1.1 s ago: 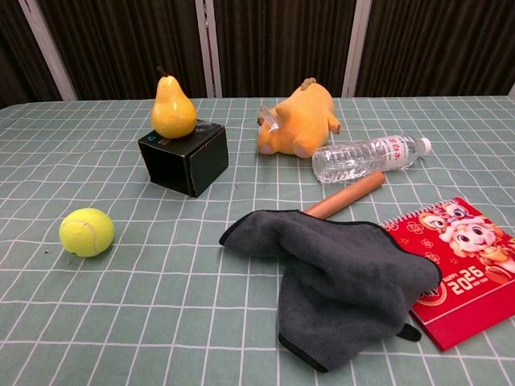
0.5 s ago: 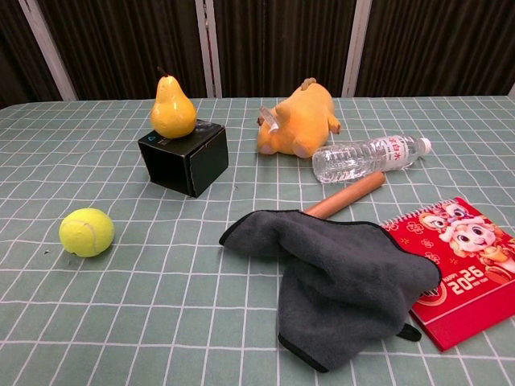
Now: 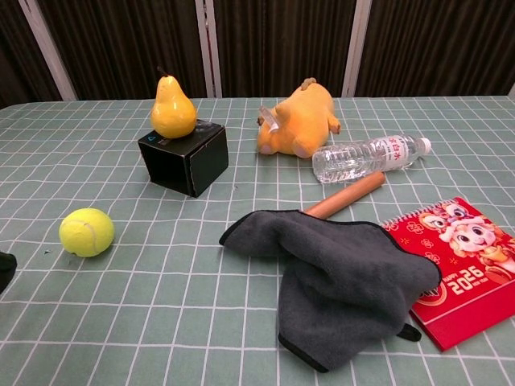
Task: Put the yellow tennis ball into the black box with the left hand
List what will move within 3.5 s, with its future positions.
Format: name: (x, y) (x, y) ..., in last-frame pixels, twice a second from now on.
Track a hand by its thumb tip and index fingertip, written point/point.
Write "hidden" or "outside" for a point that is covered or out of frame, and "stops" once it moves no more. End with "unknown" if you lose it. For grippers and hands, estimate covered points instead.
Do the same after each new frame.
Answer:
yellow tennis ball: (87, 232) (92, 230) (108, 222) (128, 207) (145, 190) (159, 176) (180, 163) (186, 159)
silver and black robot hand: outside (37, 295)/(41, 292) (74, 272)/(80, 269) (101, 251)/(110, 247) (120, 232)/(134, 226) (130, 211)/(142, 206) (139, 207)/(162, 193) (127, 218)/(165, 179)

